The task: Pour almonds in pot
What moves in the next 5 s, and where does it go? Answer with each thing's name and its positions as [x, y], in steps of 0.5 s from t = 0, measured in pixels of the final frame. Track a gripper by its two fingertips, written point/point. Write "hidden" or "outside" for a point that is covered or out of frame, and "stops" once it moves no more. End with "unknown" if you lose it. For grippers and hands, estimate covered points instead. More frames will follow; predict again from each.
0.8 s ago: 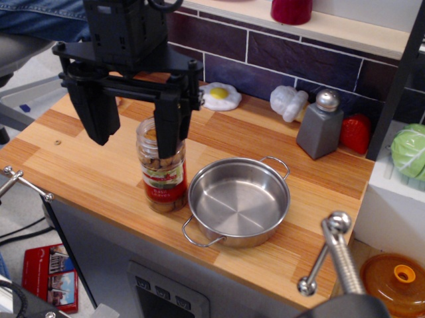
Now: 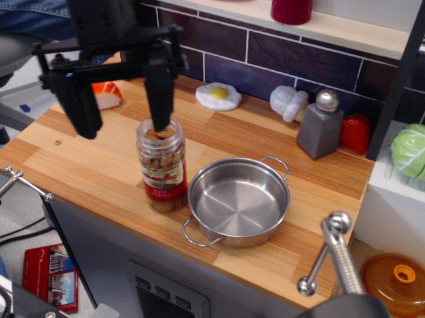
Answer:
clear almond jar with red label: [163, 166] [163, 166] [163, 166] [163, 166] [169, 166] [179, 166] [189, 171] [193, 173] [198, 175] [209, 143] [236, 121]
steel pot with two handles: [239, 202] [239, 202] [239, 202] [239, 202] [242, 203] [249, 204] [261, 208] [268, 210] [275, 212] stops
black robot gripper: [90, 137]/[161, 129] [63, 121]/[123, 95] [65, 115]/[114, 86] [86, 124]/[129, 95] [117, 142]/[159, 113] [145, 160]/[187, 130] [159, 171]/[201, 140] [165, 177]/[206, 146] [171, 182]/[210, 152] [184, 155]/[220, 124] [215, 136]/[250, 109]

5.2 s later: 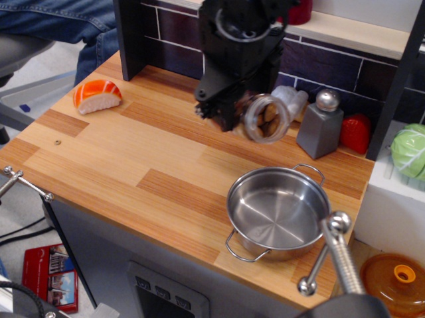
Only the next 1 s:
clear almond jar with red label: [247, 113] [255, 105] [248, 122]
black robot gripper: [227, 129]/[262, 103] [236, 121]/[266, 97] [229, 132]/[261, 109]

